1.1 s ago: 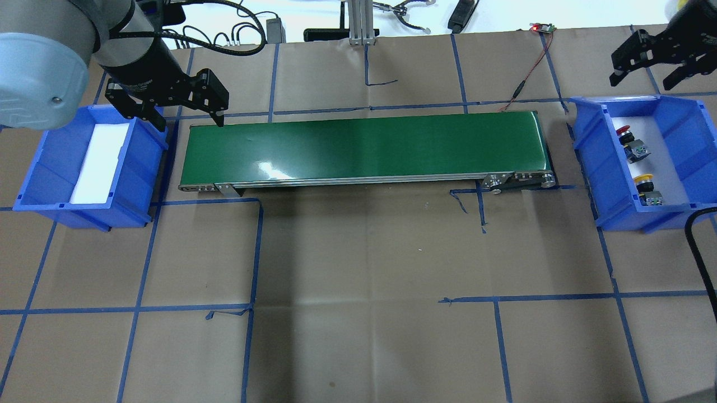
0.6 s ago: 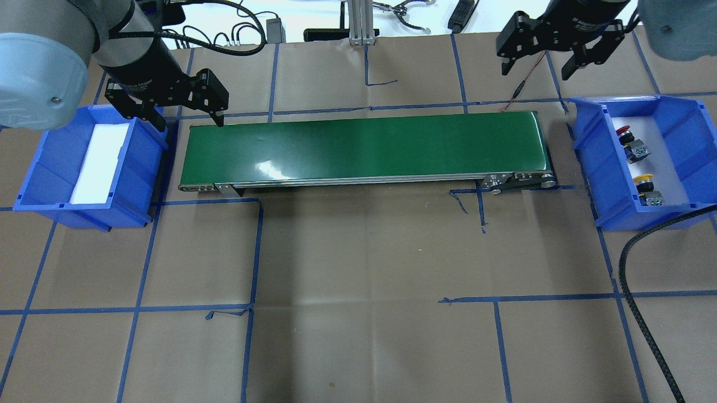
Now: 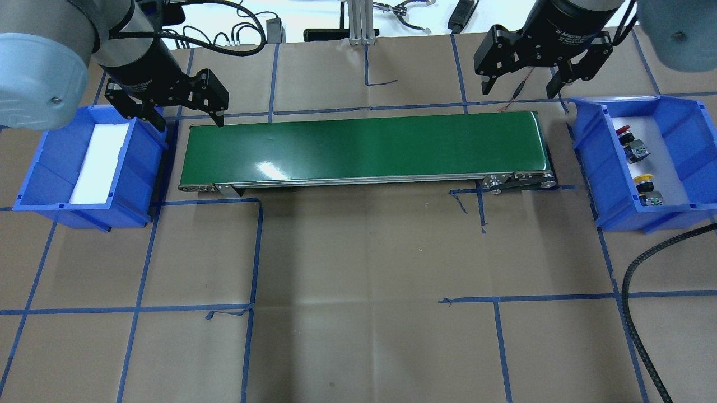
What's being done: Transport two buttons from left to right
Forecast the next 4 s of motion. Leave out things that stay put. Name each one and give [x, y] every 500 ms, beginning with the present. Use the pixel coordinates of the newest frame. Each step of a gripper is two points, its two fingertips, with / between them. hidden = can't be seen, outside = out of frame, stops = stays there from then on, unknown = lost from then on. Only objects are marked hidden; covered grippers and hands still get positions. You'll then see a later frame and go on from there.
robot's right gripper: [487, 90]/[546, 94] [485, 118]/[545, 121] [506, 120]/[569, 121] [502, 121]/[564, 122] [499, 125]/[561, 127] stops

